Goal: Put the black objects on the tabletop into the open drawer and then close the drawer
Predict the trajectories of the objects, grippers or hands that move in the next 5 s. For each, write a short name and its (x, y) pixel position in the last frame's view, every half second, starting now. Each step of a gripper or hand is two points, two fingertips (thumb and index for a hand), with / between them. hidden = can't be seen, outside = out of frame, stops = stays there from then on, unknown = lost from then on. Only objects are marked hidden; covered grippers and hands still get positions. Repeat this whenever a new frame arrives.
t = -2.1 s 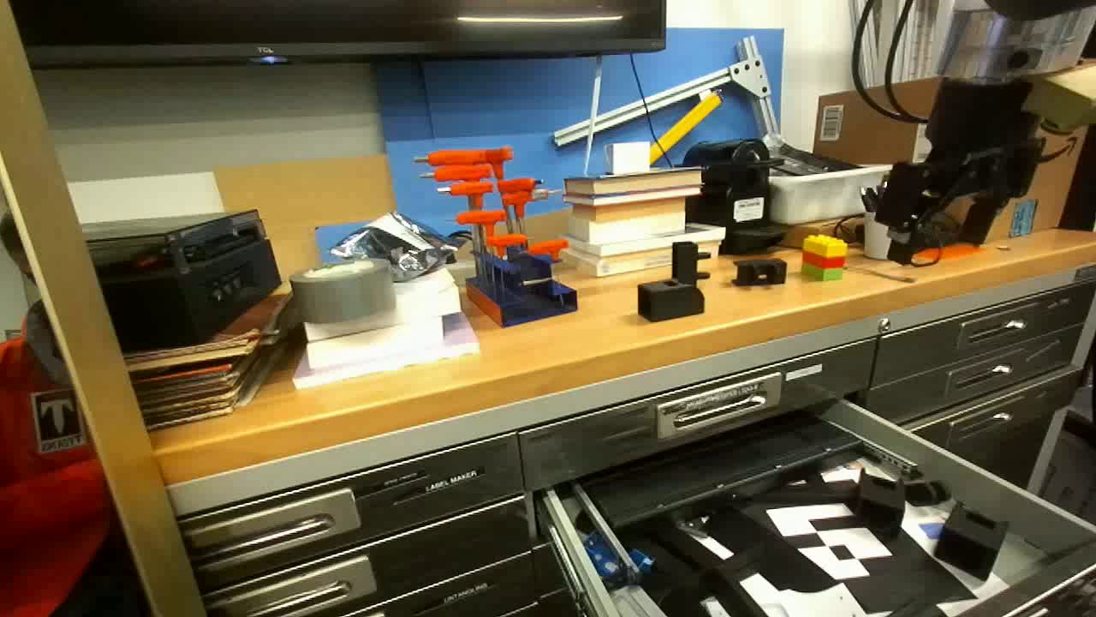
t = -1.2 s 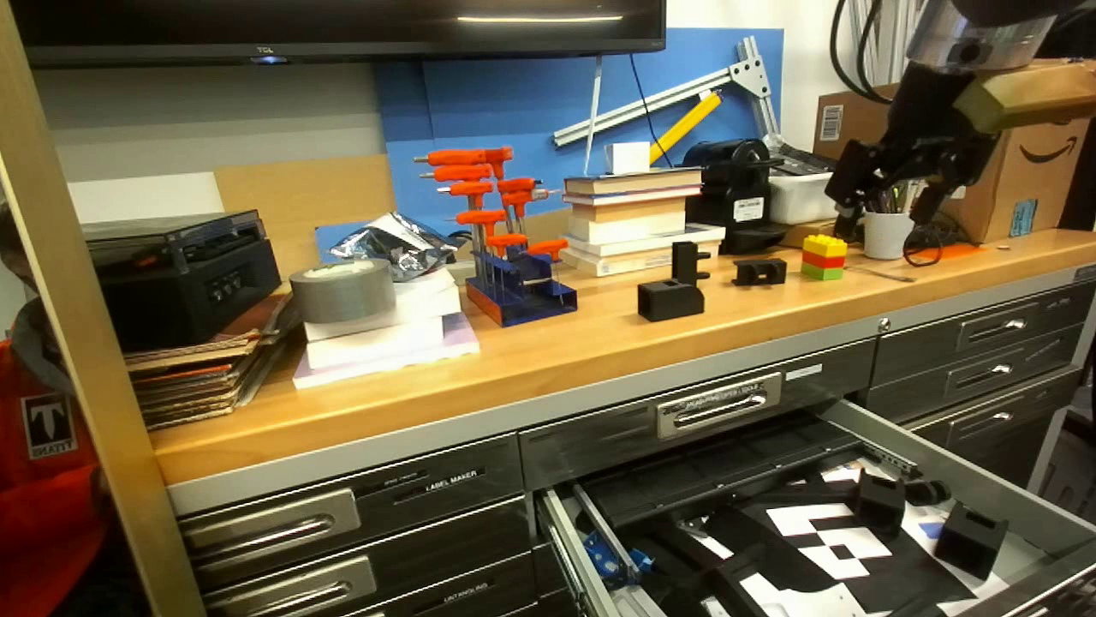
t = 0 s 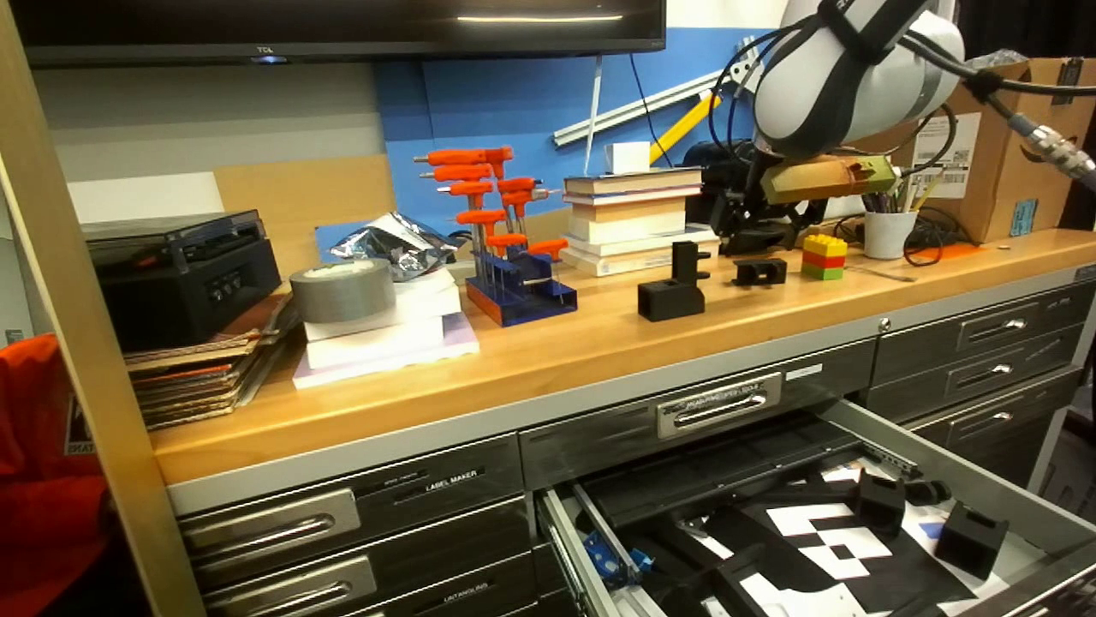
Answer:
small black plastic bracket: (760, 271) (760, 271) (760, 271) (761, 271) (764, 271) (767, 271) (765, 271) (765, 269) (777, 274) (804, 290) (843, 327)
gripper: (785, 246)/(729, 254) (792, 250)/(737, 258) (787, 260)/(733, 268) (788, 260)/(734, 267) (793, 254)/(739, 262) (799, 263)/(746, 274) (796, 268)/(745, 280) (793, 271)/(748, 283) (804, 272)/(757, 285) (833, 286)/(782, 299) (874, 333)/(814, 342)

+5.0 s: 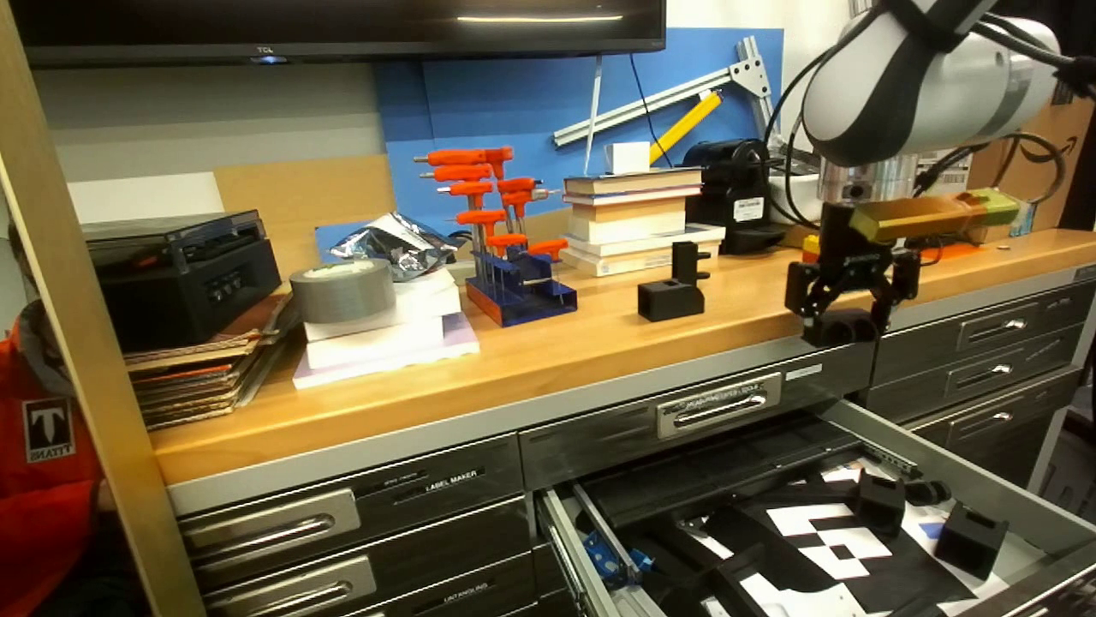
small black plastic bracket: (843, 327) (846, 390) (850, 453) (843, 497) (833, 526) (836, 543) stops
gripper: (874, 333)/(814, 342) (907, 411)/(841, 421) (890, 467)/(825, 474) (873, 507)/(808, 511) (863, 535)/(798, 537) (862, 526)/(791, 525) (854, 467)/(784, 466) (846, 386)/(772, 385) (800, 304)/(716, 289) (732, 259)/(650, 234) (696, 231)/(631, 201)

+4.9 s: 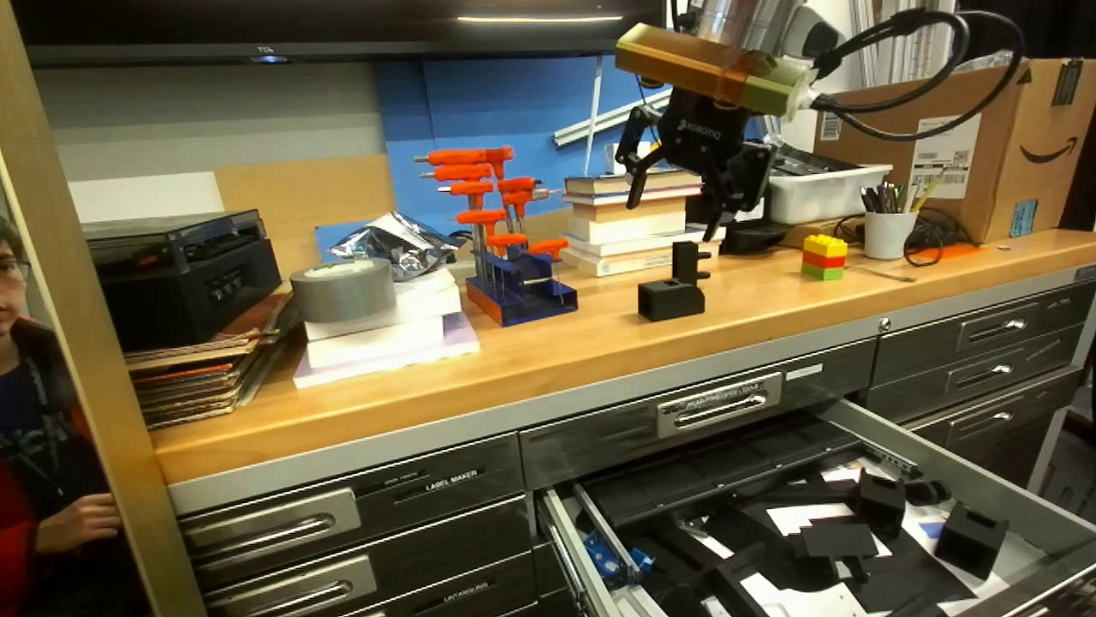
black rectangular block: (671, 300) (671, 300) (671, 300) (672, 299) (677, 296) (683, 300) (679, 299) (679, 300) (725, 321) (771, 342) (807, 369)
human hand: (104, 495)/(122, 500) (106, 509)/(123, 513) stops
gripper: (705, 237)/(635, 207) (688, 233)/(636, 206) (699, 260)/(651, 244) (690, 291)/(642, 278) (693, 296)/(646, 282) (697, 303)/(649, 290) (695, 311)/(656, 300) (693, 312)/(665, 305) (734, 317)/(702, 308) (786, 332)/(748, 316) (836, 393)/(791, 375)

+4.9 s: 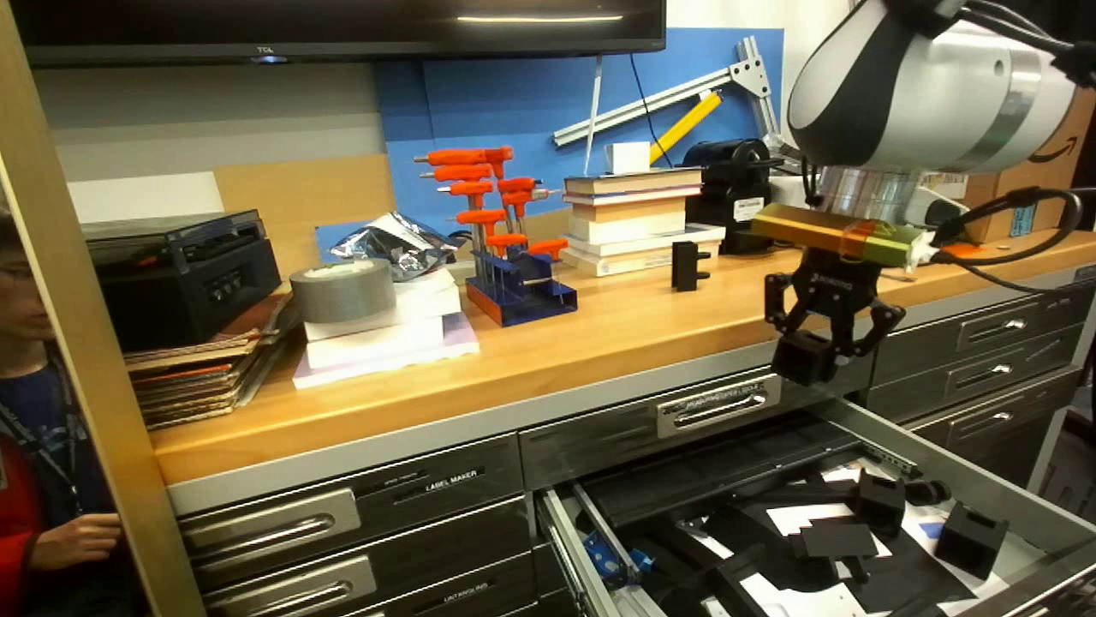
black rectangular block: (805, 358) (812, 400) (813, 440) (803, 469) (803, 486) (804, 506) stops
gripper: (826, 378)/(782, 360) (847, 423)/(800, 404) (838, 460)/(794, 438) (822, 492)/(781, 470) (826, 503)/(785, 479) (841, 502)/(775, 463) (852, 457)/(781, 418) (848, 370)/(774, 336) (800, 256)/(732, 225) (772, 193)/(710, 165) (745, 206)/(684, 185)

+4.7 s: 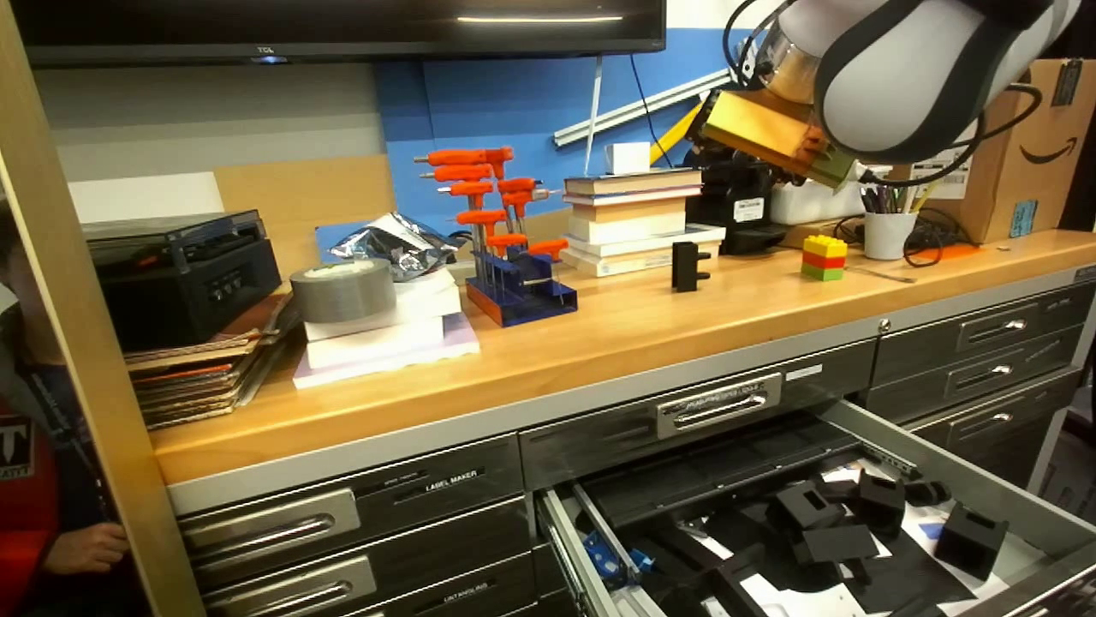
black block with prongs: (688, 266) (688, 266) (688, 266) hidden hidden hidden hidden hidden hidden (764, 289) (822, 352)
human hand: (108, 524)/(125, 533) (108, 530)/(127, 539) (108, 536)/(129, 544) (109, 542)/(132, 551) (110, 545)/(134, 555) (110, 544)/(133, 554) (109, 541)/(131, 551) (107, 538)/(129, 547) (106, 530)/(126, 539) stops
gripper: (758, 190)/(697, 165) (740, 224)/(679, 205) (721, 255)/(661, 241) (708, 262)/(655, 247) (705, 254)/(654, 240) (714, 260)/(664, 249) (716, 264)/(672, 257) (710, 263)/(684, 260) (740, 268)/(712, 265) (786, 279)/(753, 277) (846, 337)/(806, 334)

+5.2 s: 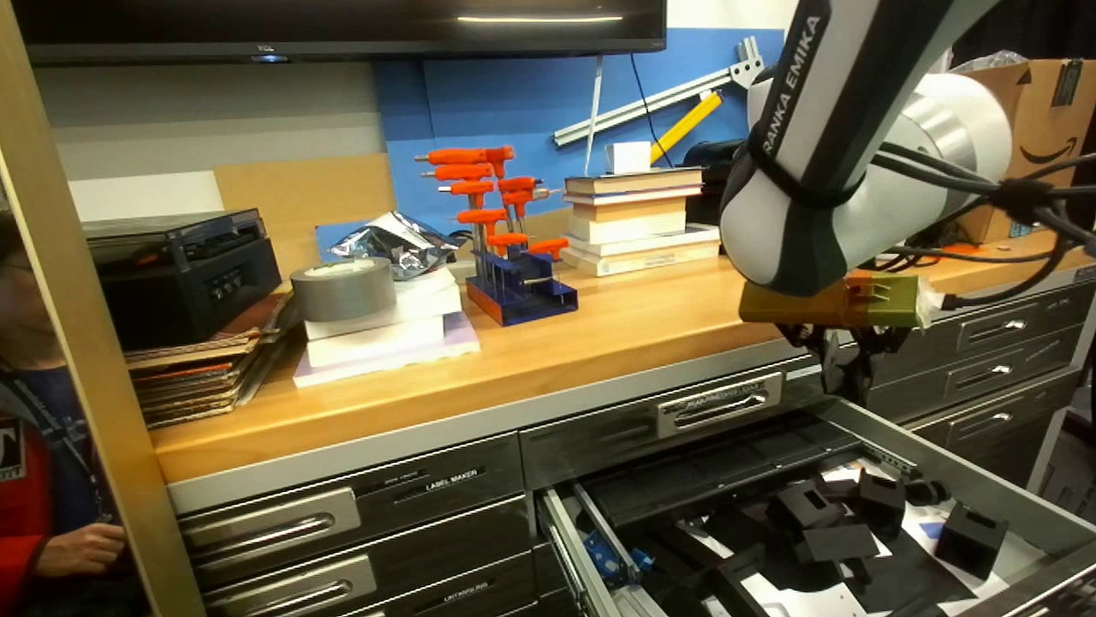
black block with prongs: (846, 377) (869, 419) (893, 461) (913, 502) (888, 529) (880, 533) (878, 545) (887, 566) stops
human hand: (106, 526)/(125, 533) (106, 529)/(126, 537) (106, 532)/(127, 541) (106, 535)/(129, 545) (108, 538)/(130, 549) stops
gripper: (868, 370)/(826, 367) (894, 420)/(847, 417) (938, 465)/(886, 460) (943, 505)/(888, 497) (916, 541)/(863, 525) (905, 563)/(857, 539) (905, 564)/(850, 533) (929, 561)/(840, 513) (954, 557)/(861, 506) (978, 578)/(885, 519) (990, 583)/(900, 521)

